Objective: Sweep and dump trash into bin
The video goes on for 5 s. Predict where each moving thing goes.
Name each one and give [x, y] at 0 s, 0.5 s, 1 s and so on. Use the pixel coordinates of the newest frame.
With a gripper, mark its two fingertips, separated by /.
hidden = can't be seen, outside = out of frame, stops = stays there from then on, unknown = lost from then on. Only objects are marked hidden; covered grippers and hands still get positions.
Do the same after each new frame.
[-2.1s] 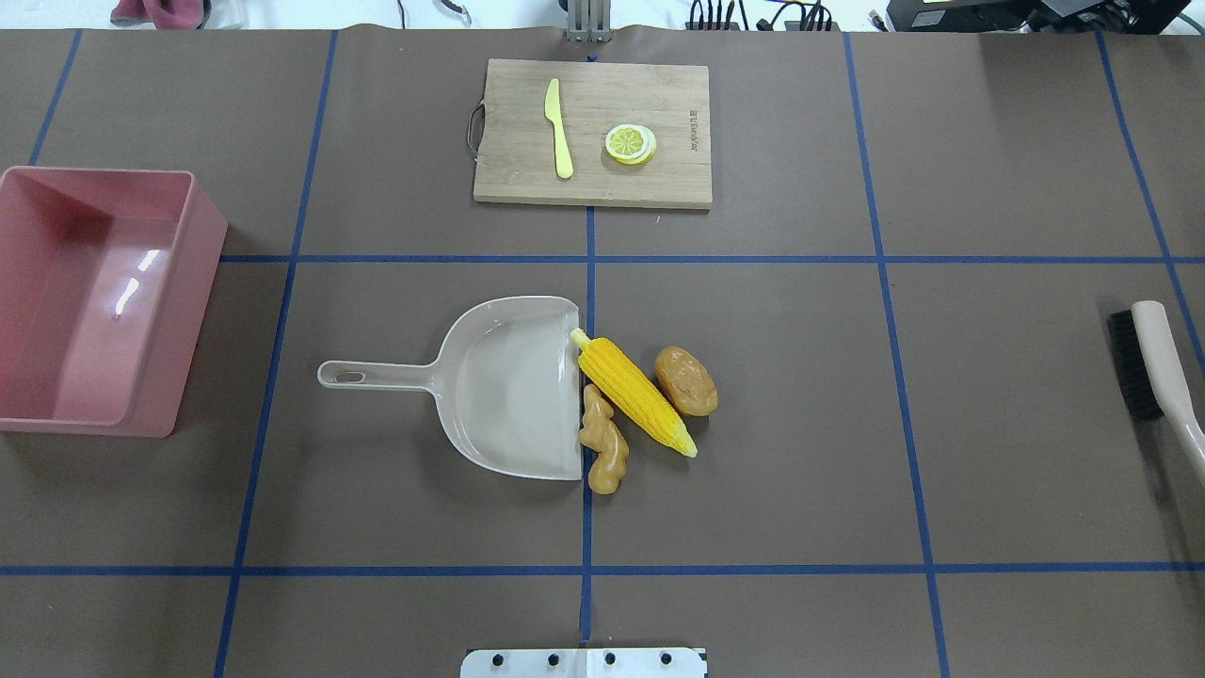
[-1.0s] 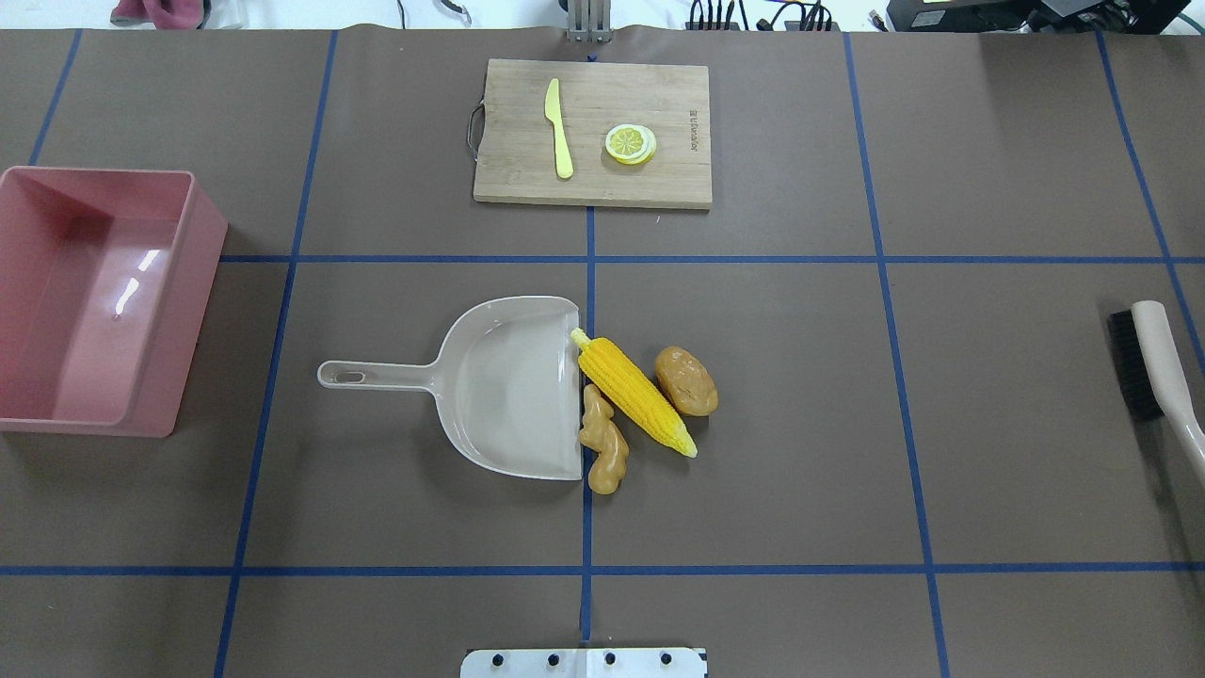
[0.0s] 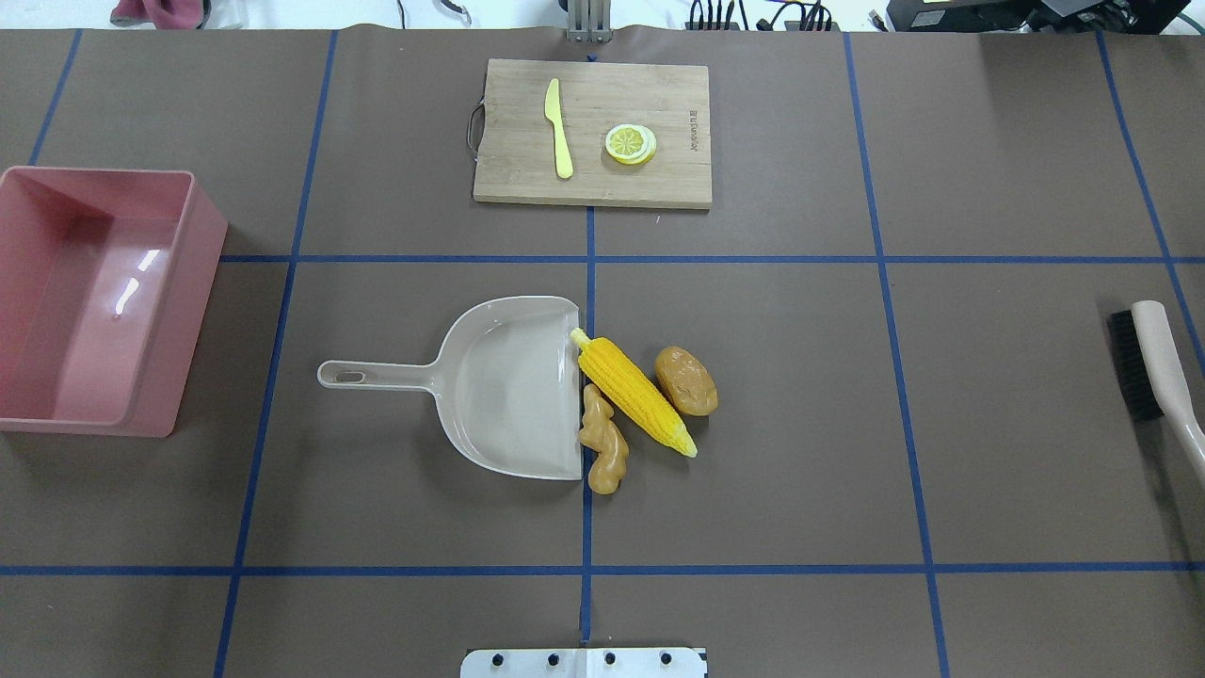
hand brush with black bristles: [1162, 384] [1162, 384] [1162, 384] [1162, 384] [1162, 384] [1162, 384] [1162, 384] [1165, 386] [1038, 382] [909, 379] [813, 389]
robot's left gripper: outside outside outside [28, 258]/[71, 304] [248, 256]/[275, 317] [318, 264]/[336, 331] [338, 264]/[337, 337] [350, 262]/[330, 338] [367, 263]/[351, 340] [392, 287]/[381, 357] [413, 317]/[400, 387]
robot's right gripper: outside outside outside [1197, 444]/outside [1186, 466]/outside [1191, 478]/outside [1197, 489]/outside outside [1149, 490]/[1172, 490] [964, 478]/[987, 480] [805, 470]/[829, 470]

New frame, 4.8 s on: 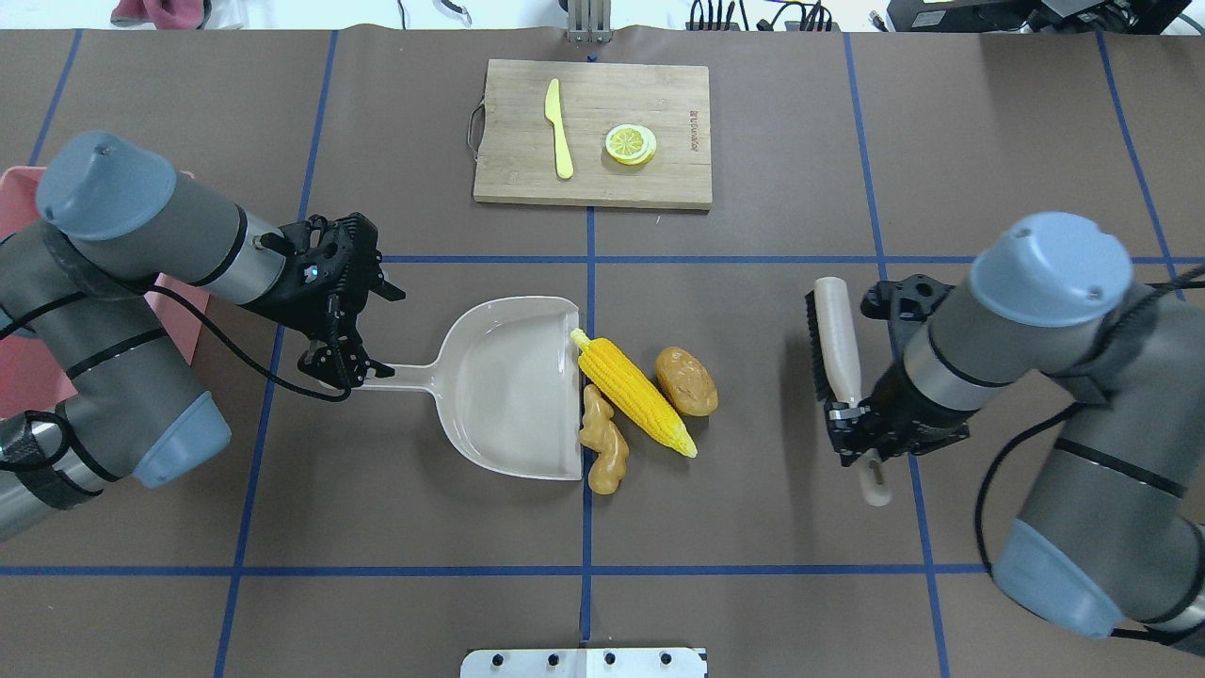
hand brush with black bristles: [842, 377] [781, 404] [720, 423] [667, 434] [625, 439] [569, 443] [548, 443] [533, 433] [525, 400] [639, 342] [781, 304]
yellow corn cob: [635, 394] [635, 394] [618, 400] [594, 408] [571, 414] [536, 426] stops
brown potato: [685, 380] [685, 380] [663, 380] [624, 374] [582, 362] [523, 360] [507, 361] [498, 359] stops
tan ginger root: [604, 439] [604, 439] [594, 445] [579, 453] [567, 458] [548, 465] stops
robot's left gripper: [401, 301]/[390, 371] [423, 334]/[409, 402] [421, 343]/[408, 410] [428, 356]/[417, 422] [435, 362]/[426, 428] stops
robot's right gripper: [860, 469]/[884, 471] [774, 490]/[798, 490] [712, 511]/[735, 511] [651, 512]/[675, 512] [610, 518]/[633, 518] [558, 521]/[582, 520] [530, 522]/[555, 522] [506, 519]/[531, 519] [501, 484]/[527, 486] [624, 432]/[651, 435] [815, 388]/[841, 389]

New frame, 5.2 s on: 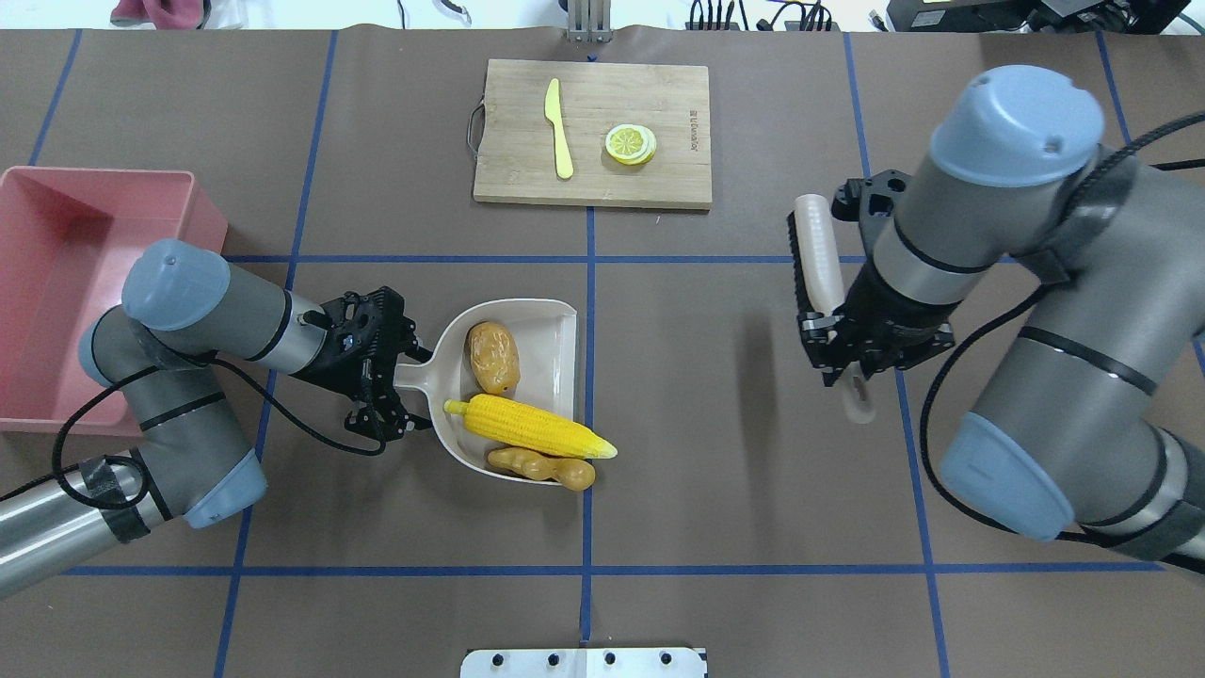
beige dustpan: [478, 388] [476, 385] [477, 382] [478, 380] [473, 355] [464, 314] [405, 276] [353, 256] [279, 220] [197, 216] [78, 222]
hand brush with black bristles: [827, 294] [983, 286] [1045, 283] [1065, 277] [1117, 301] [1183, 341] [1202, 371] [1203, 384] [1203, 382] [1203, 372] [1203, 369]
yellow corn cob: [531, 428] [532, 425] [534, 421] [535, 418] [532, 393] [527, 354] [472, 315] [424, 294] [353, 259] [273, 258] [150, 268]
brown potato: [493, 358] [491, 357] [491, 354] [491, 352] [485, 326] [475, 286] [414, 249] [363, 230] [291, 195] [213, 191] [91, 199]
tan ginger root: [542, 467] [543, 465] [544, 460] [544, 458] [542, 433] [539, 393] [490, 356] [443, 334] [373, 299] [295, 297] [172, 308]
robot's left gripper: [437, 366]/[431, 423] [439, 375]/[436, 412] [440, 380]/[437, 407] [440, 381]/[438, 405] [440, 370]/[438, 394] [427, 324]/[428, 349] [341, 281]/[344, 308] [291, 266]/[294, 292] [238, 238]/[242, 264] [113, 235]/[116, 262] outside
robot's right gripper: [886, 384]/[912, 384] [1051, 379]/[1077, 377] [1091, 380]/[1117, 377] [1105, 372]/[1132, 369] [1162, 390]/[1190, 389] outside outside outside outside outside outside

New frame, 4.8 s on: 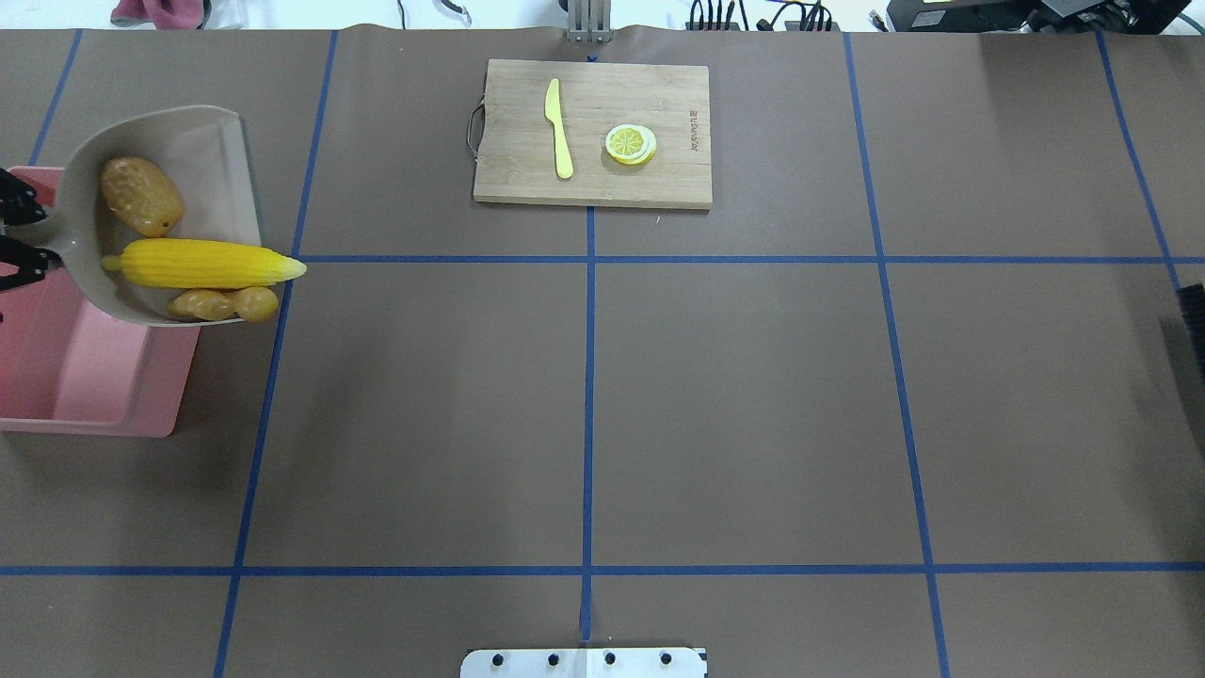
beige dustpan: [124, 218] [27, 225] [7, 226] [0, 225] [0, 218] [0, 212] [0, 199] [0, 196] [14, 195] [109, 204] [203, 213]
hand brush with black bristles: [1203, 365] [1203, 372] [1200, 378] [1196, 383] [1196, 384] [1186, 386] stops
yellow corn cob: [201, 264] [92, 272] [38, 273] [0, 272] [0, 268] [19, 295] [90, 365] stops
brown potato: [141, 196] [35, 203] hidden hidden hidden [33, 234] [156, 235] [149, 231] stops
tan ginger root: [224, 303] [115, 313] [49, 314] [0, 312] [0, 309] [6, 324] [31, 364] [38, 351] [43, 341] stops
robot's left gripper: [47, 238]/[50, 266] outside outside outside outside outside outside outside outside [7, 172]/[6, 201] [181, 208]/[180, 236]

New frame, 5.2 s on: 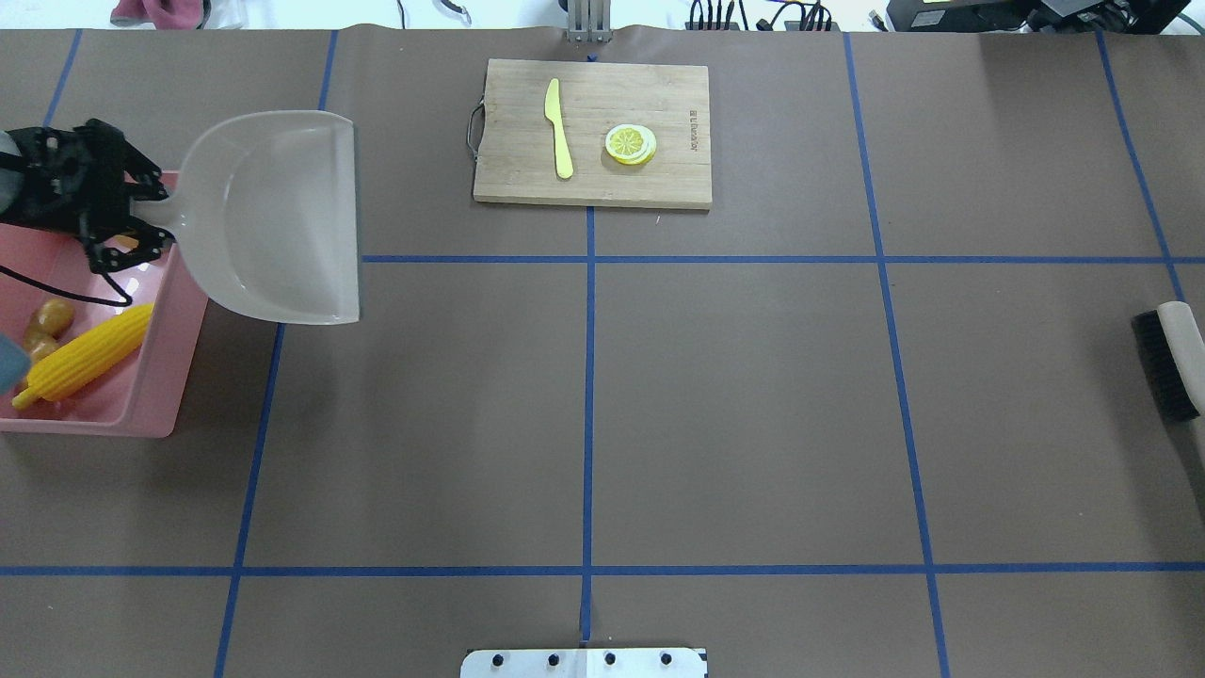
beige dustpan: [237, 217] [395, 306] [426, 323] [462, 343] [469, 354] [471, 374] [472, 385] [473, 395] [481, 397] stops
robot's left gripper: [242, 232]/[241, 258] [358, 295]/[355, 320] [411, 342]/[408, 366] [420, 342]/[419, 365] [424, 350]/[423, 375] [423, 378]/[422, 403] [424, 387]/[422, 412] [427, 390]/[426, 414] [436, 390]/[435, 415] [438, 391]/[437, 416] [435, 382]/[433, 424]

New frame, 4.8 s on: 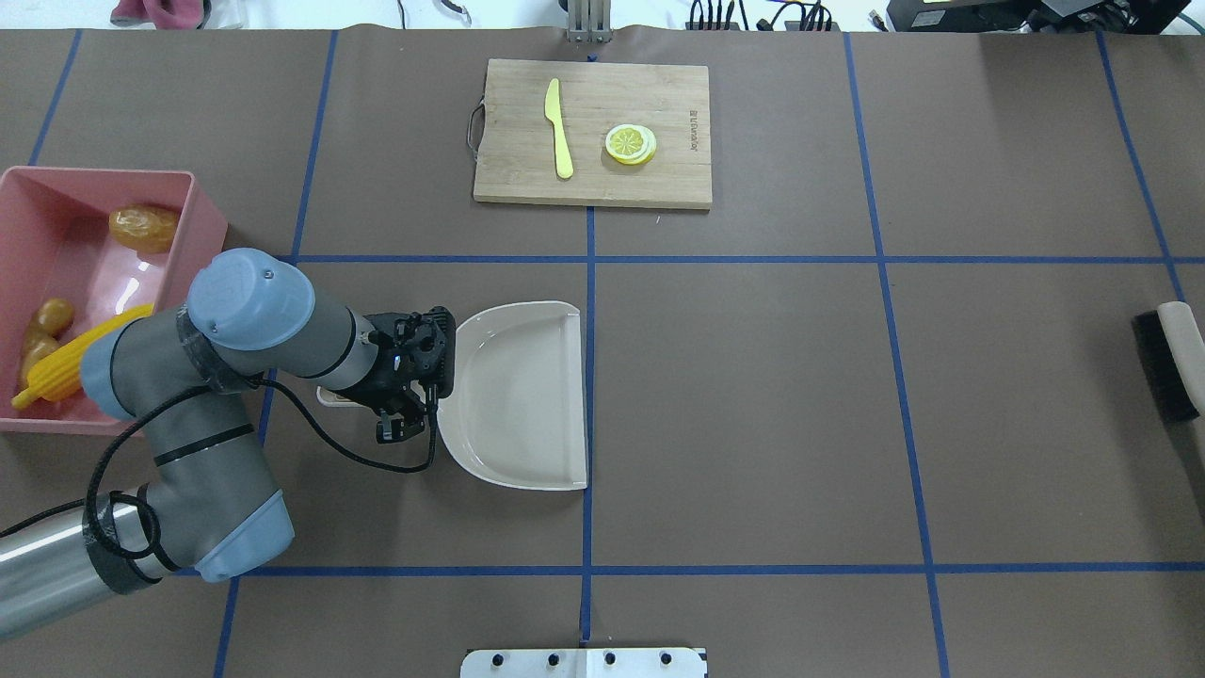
robot's left gripper: [437, 391]/[435, 416] [432, 368]/[428, 434] [432, 362]/[427, 434] [410, 328]/[410, 403] [377, 275]/[396, 346] [362, 259]/[388, 327] [313, 199]/[351, 265] [217, 173]/[263, 227] [48, 145]/[113, 180] outside outside

